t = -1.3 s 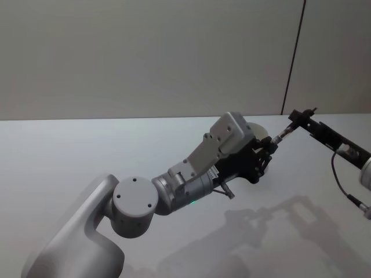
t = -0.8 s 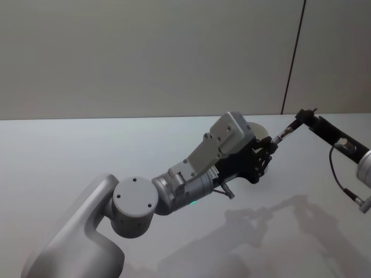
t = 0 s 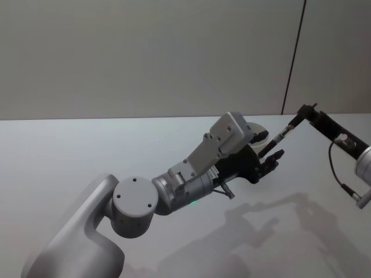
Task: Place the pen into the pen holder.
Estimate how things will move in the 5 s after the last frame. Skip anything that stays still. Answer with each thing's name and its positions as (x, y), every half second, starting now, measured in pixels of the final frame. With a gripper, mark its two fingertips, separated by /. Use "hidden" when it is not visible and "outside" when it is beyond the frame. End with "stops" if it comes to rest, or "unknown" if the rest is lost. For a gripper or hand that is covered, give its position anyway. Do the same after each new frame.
black pen: (286, 131) (294, 123) (305, 108) (304, 99) (296, 95) (288, 91) (282, 89) (275, 94) (267, 101) (261, 107) (257, 115)
left gripper: (267, 133)/(283, 151) (262, 127)/(288, 157) stops
right gripper: (301, 110)/(307, 108) (308, 100)/(314, 97) (316, 83)/(322, 79) (313, 73)/(318, 69) (303, 70)/(308, 66) (293, 67)/(298, 63) (287, 66)/(292, 63) (279, 72)/(285, 67) (271, 78)/(276, 74) (264, 83)/(269, 79) (258, 88)/(264, 83)

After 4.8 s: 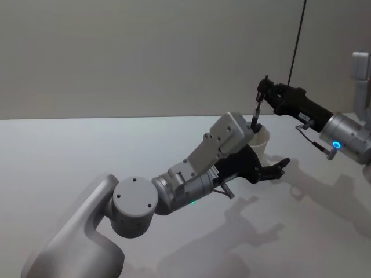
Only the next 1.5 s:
black pen: (259, 109) (254, 123) (256, 137) (256, 137)
right gripper: (260, 86)/(265, 82) (255, 90)/(263, 85) (248, 95)/(264, 86) (248, 95)/(269, 84)

